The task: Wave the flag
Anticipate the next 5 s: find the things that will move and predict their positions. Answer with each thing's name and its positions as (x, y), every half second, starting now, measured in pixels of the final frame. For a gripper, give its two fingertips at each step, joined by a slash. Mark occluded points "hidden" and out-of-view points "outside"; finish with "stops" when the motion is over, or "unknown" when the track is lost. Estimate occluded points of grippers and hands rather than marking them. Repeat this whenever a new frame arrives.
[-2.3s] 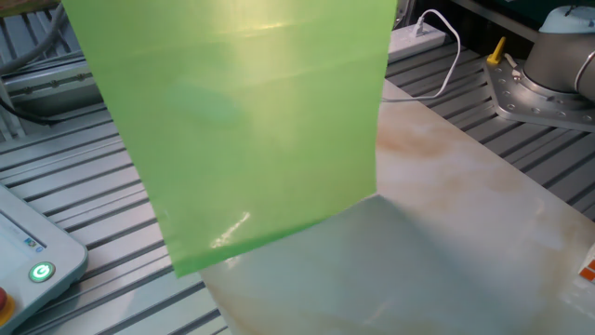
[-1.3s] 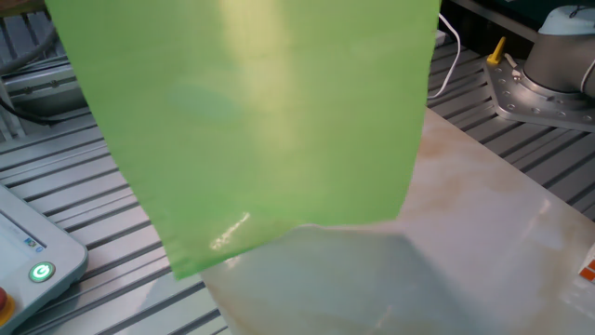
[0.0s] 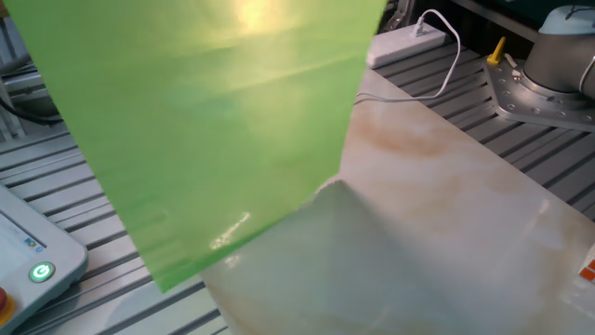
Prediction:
green flag on white pole: (210, 102) (196, 102) (188, 101) (223, 96) (285, 92) (242, 119) (206, 123) (193, 110) (193, 105) (221, 116) (224, 136)

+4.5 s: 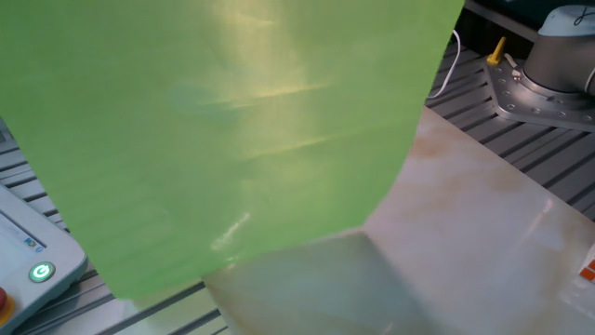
green flag on white pole: (221, 116) (224, 136) (219, 138) (222, 120) (228, 109) (232, 112) (234, 118) (242, 130) (250, 144) (250, 163) (248, 176)
gripper: outside outside outside outside outside outside outside outside (465, 20)/(460, 18) (458, 50)/(453, 47) (452, 55)/(448, 53)

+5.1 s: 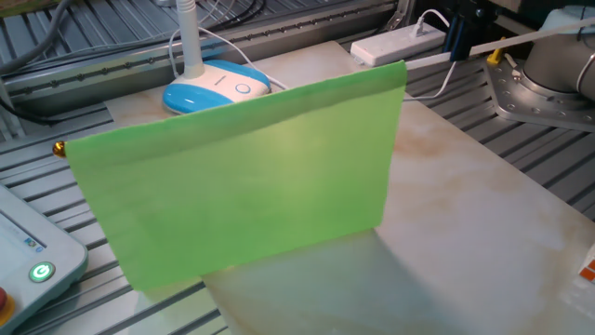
green flag on white pole: (247, 179) (260, 183) (263, 182) (254, 177) (252, 174) (258, 178) (267, 187) (272, 196) (272, 219) (272, 239) (271, 250)
gripper: (452, 54)/(447, 51) (454, 49)/(450, 46) (461, 48)/(456, 45) (455, 51)/(451, 48) (449, 52)/(445, 49) (455, 48)/(451, 45) (465, 46)/(460, 44) (466, 59)/(461, 56) (450, 96)/(446, 93) (432, 135)/(429, 132) (420, 164)/(417, 161)

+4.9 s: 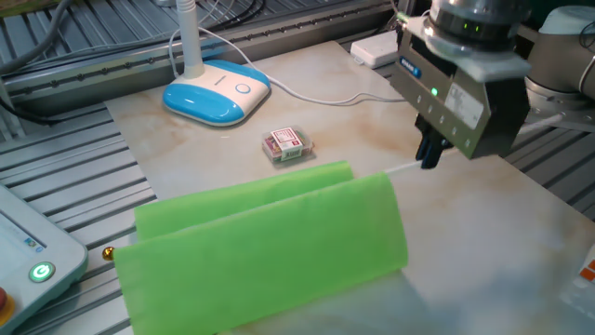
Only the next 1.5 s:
gripper: (423, 159)/(420, 155) (414, 175)/(411, 171) (420, 195)/(400, 173) (419, 199)/(397, 177)

